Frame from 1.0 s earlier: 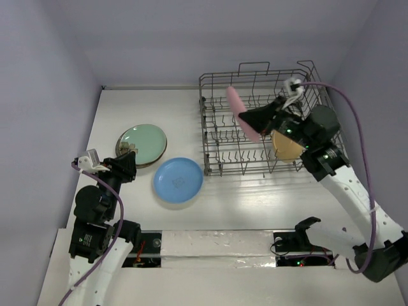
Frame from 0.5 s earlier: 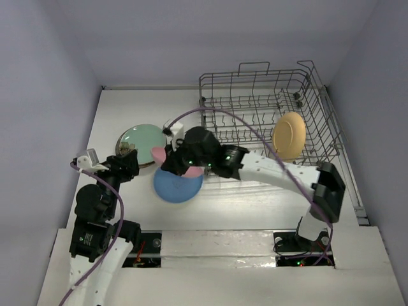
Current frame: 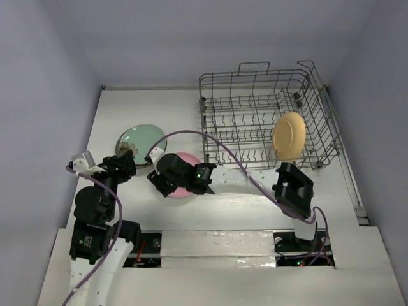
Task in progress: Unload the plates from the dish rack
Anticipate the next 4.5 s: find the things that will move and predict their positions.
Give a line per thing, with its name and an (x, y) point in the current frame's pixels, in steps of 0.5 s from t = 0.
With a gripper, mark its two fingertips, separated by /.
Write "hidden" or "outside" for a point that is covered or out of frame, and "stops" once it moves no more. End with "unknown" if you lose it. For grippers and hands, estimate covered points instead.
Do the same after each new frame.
yellow plate: (289, 136) (289, 136) (289, 136) (288, 137) (289, 133) (287, 123) (216, 137) (174, 163) (175, 174) (175, 175)
left gripper: (131, 150)/(127, 152) (133, 151)/(129, 153) (135, 152)/(131, 154) (137, 154)/(133, 155) (138, 154)/(134, 155) (139, 153)/(135, 155) (135, 152)/(131, 154) (128, 150)/(125, 152) stops
right gripper: (148, 177)/(164, 194) (258, 146)/(264, 135) (300, 135)/(303, 119) (291, 137)/(292, 130) (289, 126)/(294, 125) (278, 117)/(284, 116) (204, 141)/(209, 137) (155, 167)/(160, 165) (162, 174)/(162, 169) (173, 176)/(170, 164)

